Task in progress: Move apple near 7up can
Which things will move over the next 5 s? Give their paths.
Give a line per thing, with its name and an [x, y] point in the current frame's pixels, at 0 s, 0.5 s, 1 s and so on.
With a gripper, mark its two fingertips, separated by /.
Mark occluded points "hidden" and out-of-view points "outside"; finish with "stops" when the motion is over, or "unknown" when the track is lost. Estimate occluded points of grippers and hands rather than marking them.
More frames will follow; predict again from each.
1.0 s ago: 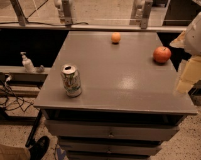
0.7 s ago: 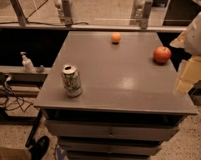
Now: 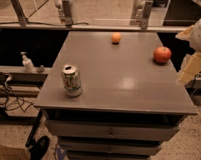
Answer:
red apple: [162, 55] [162, 55] [162, 55] [162, 55] [162, 55] [162, 54] [161, 52] [153, 51] [144, 55] [139, 59] [135, 59]
robot gripper: [178, 83]/[176, 37] [177, 74]/[181, 32] [173, 68]/[182, 33] [168, 65]/[182, 36] [161, 64]/[177, 40] [157, 61]/[169, 45] [156, 56]/[162, 47] [149, 56]/[155, 46] [140, 61]/[146, 48] [136, 65]/[141, 52] [131, 65]/[137, 53]

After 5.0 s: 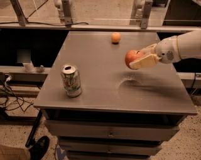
red apple: [135, 59] [120, 59] [105, 62] [98, 70] [93, 77] [91, 82] [90, 85] stops
robot gripper: [131, 65]/[137, 53] [115, 66]/[122, 53] [100, 70]/[107, 56] [93, 78]/[100, 63] [89, 86]/[95, 70] [87, 92]/[93, 74] [86, 95]/[91, 76] [86, 95]/[92, 76] [87, 95]/[93, 76] [99, 93]/[107, 67] [111, 91]/[121, 58]

